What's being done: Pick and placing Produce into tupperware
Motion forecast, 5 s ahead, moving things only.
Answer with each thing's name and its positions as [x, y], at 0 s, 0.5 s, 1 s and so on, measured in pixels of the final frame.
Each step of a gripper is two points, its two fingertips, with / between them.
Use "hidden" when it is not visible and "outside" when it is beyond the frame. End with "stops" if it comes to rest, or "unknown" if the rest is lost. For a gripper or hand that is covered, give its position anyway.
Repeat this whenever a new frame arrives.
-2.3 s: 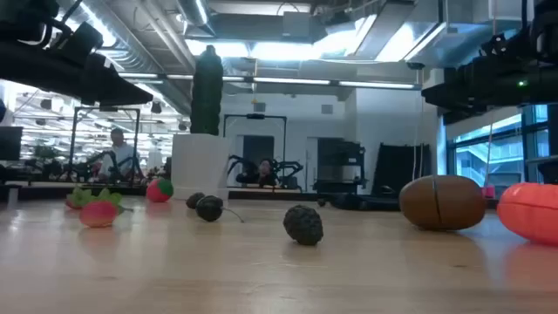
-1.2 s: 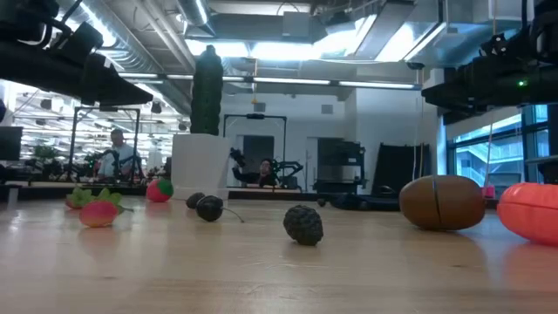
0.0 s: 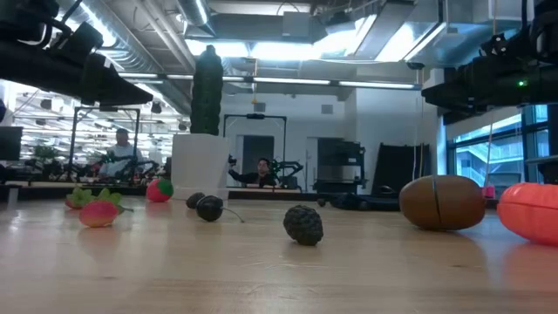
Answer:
robot's right gripper: [419, 98]/[422, 104] [419, 98]/[422, 104] [419, 97]/[422, 105] [419, 95]/[422, 107] [419, 92]/[423, 109] [419, 90]/[422, 111] [420, 56]/[426, 79] [418, 62]/[436, 80] [446, 99]/[478, 106] [517, 146]/[538, 147] [553, 174]/[556, 173]

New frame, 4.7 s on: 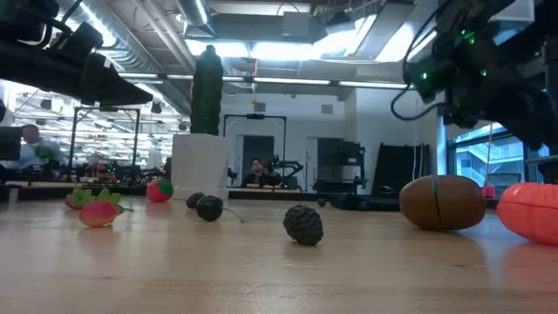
robot's right gripper: [539, 158]/[556, 158] outside [547, 204]/[538, 199] [550, 205]/[534, 198] [553, 205]/[534, 198] [540, 211]/[524, 203] [518, 214]/[502, 207] outside/[533, 194] outside/[529, 205] outside/[539, 213] outside/[544, 217]

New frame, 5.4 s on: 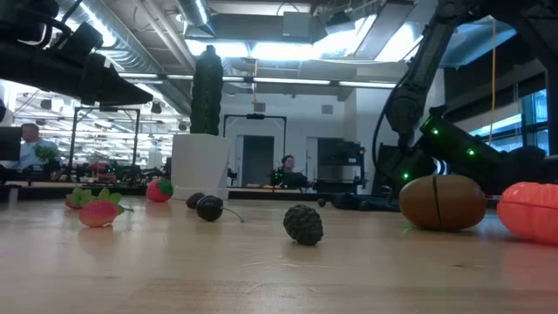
robot's right gripper: outside/[548, 221] outside/[554, 222] outside/[556, 223] outside/[556, 223] outside/[556, 223] outside outside [535, 221]/[538, 219] [450, 175]/[452, 174] [437, 99]/[449, 105] [513, 116]/[526, 112]

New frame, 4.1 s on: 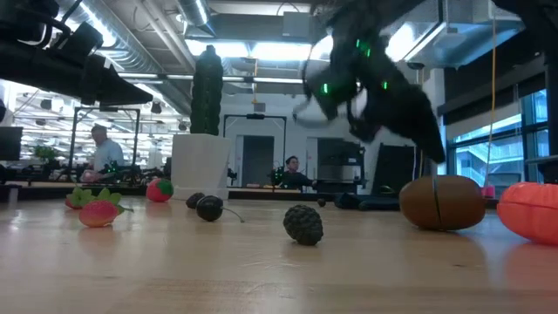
robot's right gripper: [439, 166]/[440, 166] [437, 87]/[453, 92] [541, 135]/[552, 128] [556, 188]/outside [547, 189]/outside outside outside outside outside outside outside

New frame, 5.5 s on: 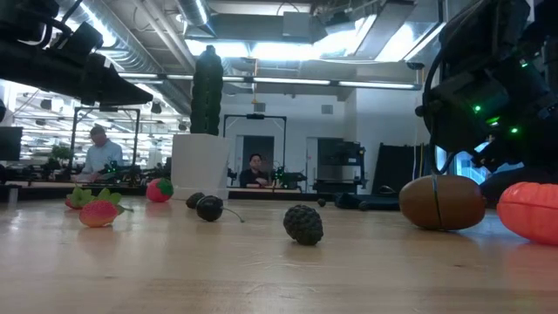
robot's right gripper: outside outside outside [555, 99]/[555, 99] outside outside outside outside outside outside outside

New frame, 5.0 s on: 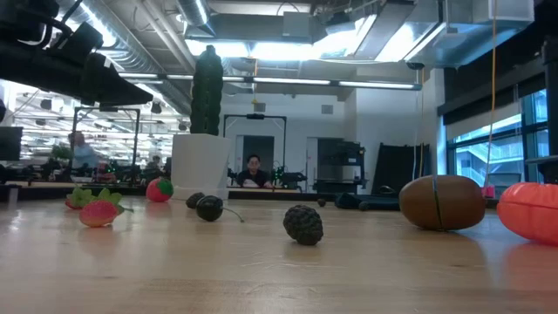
robot's right gripper: outside outside [516, 98]/[526, 101] [498, 123]/[511, 119] [427, 107]/[424, 126] [415, 97]/[414, 122] [415, 97]/[414, 122] [412, 98]/[412, 123] [399, 103]/[403, 125] [376, 105]/[384, 124] [374, 97]/[386, 126]

